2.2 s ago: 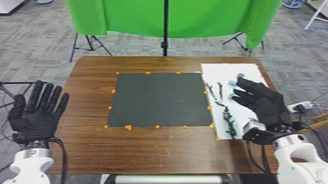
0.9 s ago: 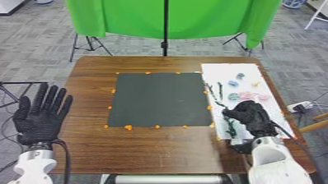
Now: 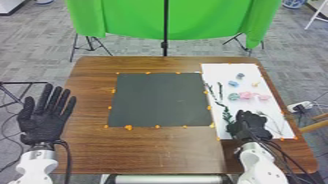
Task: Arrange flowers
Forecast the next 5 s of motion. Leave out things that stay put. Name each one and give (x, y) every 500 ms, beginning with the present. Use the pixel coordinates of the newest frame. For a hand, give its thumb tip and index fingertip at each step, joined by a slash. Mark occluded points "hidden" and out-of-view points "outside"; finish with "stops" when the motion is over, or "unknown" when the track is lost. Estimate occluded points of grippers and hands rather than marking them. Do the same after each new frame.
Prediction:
green leafy sprig: (229, 123) (227, 121) (225, 112) (197, 96) hidden (143, 112) (143, 113) (143, 113) (140, 113) (137, 113) (136, 113)
left hand: (30, 98)/(49, 85) (31, 99)/(51, 86) (30, 100)/(50, 87) (27, 100)/(48, 87) (32, 98)/(53, 86) (43, 92)/(63, 82) (35, 98)/(55, 86) (29, 103)/(49, 90) (30, 102)/(50, 89) (32, 102)/(51, 89) (28, 102)/(47, 89)
right hand: (229, 128)/(238, 118) (226, 127)/(231, 117) (224, 116)/(225, 108) (187, 100)/(190, 95) (154, 105)/(156, 100) (146, 113)/(148, 107) (153, 118)/(156, 110) (158, 121)/(161, 112) (151, 121)/(153, 108) (143, 120)/(145, 104) (203, 110)/(212, 99)

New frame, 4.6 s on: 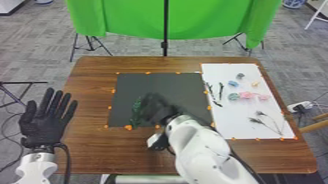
thin branched sprig with buds: (268, 123) (268, 123) (268, 123) (268, 122) (256, 110) (213, 99) (167, 107) (154, 111) stops
left hand: (32, 102)/(51, 89) (27, 102)/(46, 89) (23, 102)/(42, 88) (21, 102)/(40, 88) (21, 103)/(40, 89) (29, 101)/(46, 88) (44, 95)/(61, 83) (54, 90)/(70, 80) (51, 93)/(68, 82) (50, 94)/(67, 83) (50, 95)/(67, 84)
right hand: (142, 120)/(143, 103) (219, 108)/(229, 97) (265, 111)/(281, 104) (269, 124)/(281, 119) (261, 112)/(267, 110) (218, 99)/(223, 97) (171, 107)/(176, 103) (155, 113)/(161, 107) (155, 111)/(163, 105) (155, 117)/(163, 109) (154, 119)/(162, 109)

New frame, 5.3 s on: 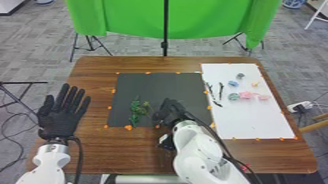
dark forked twig: (215, 95) (215, 95) (215, 95) (215, 95) hidden hidden hidden hidden (186, 112) stops
left hand: (50, 96)/(67, 85) (48, 98)/(65, 87) (47, 100)/(64, 88) (49, 100)/(66, 88) (50, 101)/(67, 90) stops
right hand: (153, 119)/(162, 109) (182, 100)/(193, 89) (206, 86)/(218, 75) (208, 92)/(215, 83) (209, 93)/(213, 84) (203, 96)/(207, 87) (184, 102)/(186, 94) (181, 109)/(181, 101) (182, 105)/(184, 95) (198, 95)/(203, 80) (226, 95)/(230, 81)

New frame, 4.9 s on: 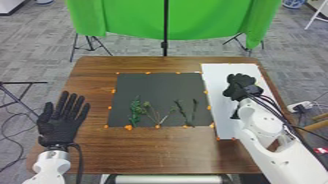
pale green daisy: hidden (234, 98) (222, 93) (171, 91) (133, 100) (122, 111) (126, 111) (130, 110) stops
large pink flower: hidden hidden (248, 96) (248, 96) (248, 96) (248, 96) (248, 96) (248, 96) (247, 97) (241, 99) (220, 94)
left hand: (49, 103)/(66, 92) (50, 103)/(66, 92) (49, 104)/(66, 94) (48, 105)/(65, 95) (52, 101)/(69, 91) (56, 96)/(73, 87) (52, 101)/(69, 90) (48, 105)/(65, 94) (46, 106)/(63, 95) (48, 105)/(65, 95) (49, 105)/(66, 94)
right hand: (224, 94)/(229, 79) (230, 102)/(232, 91) (220, 98)/(222, 88) (173, 95)/(171, 85) (134, 103)/(129, 92) (127, 111)/(122, 100) (160, 96)/(158, 82) (198, 87)/(199, 72) (245, 99)/(249, 88) (240, 102)/(242, 94) (221, 96)/(222, 89)

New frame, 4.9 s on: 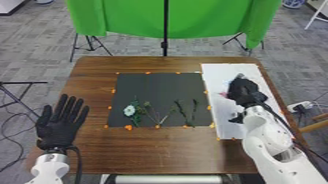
large pink flower: (228, 95) (190, 94) (152, 93) (128, 102) stops
left hand: (48, 106)/(65, 95) (53, 100)/(70, 89) (58, 94)/(74, 83) (61, 90)/(77, 80) (58, 93)/(75, 83) (52, 100)/(69, 89) (50, 103)/(67, 92) (51, 104)/(68, 93) (51, 105)/(68, 94) (53, 104)/(69, 93) (55, 100)/(72, 90)
right hand: (228, 97)/(230, 89) (191, 94)/(192, 87) (155, 92)/(154, 84) (135, 94)/(131, 81) (151, 93)/(146, 78) (217, 93)/(217, 79) (253, 102)/(254, 94) (264, 106)/(266, 101) (253, 95)/(253, 90) (198, 90)/(196, 83) (154, 97)/(152, 89)

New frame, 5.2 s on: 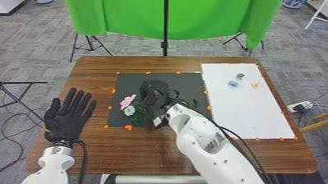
light blue flower: (233, 84) (233, 84) (233, 84) (233, 84) (233, 84) hidden (229, 85) (221, 89) (192, 97) (159, 109) (161, 113)
right hand: (144, 101)/(142, 93) (143, 105)/(141, 96) (142, 108)/(140, 100) (143, 109)/(141, 99) (150, 106)/(145, 94) (208, 88)/(209, 76) (227, 90)/(229, 79) (221, 92)/(222, 83) (194, 100)/(192, 91) (161, 111)/(159, 102) (165, 115)/(161, 104)

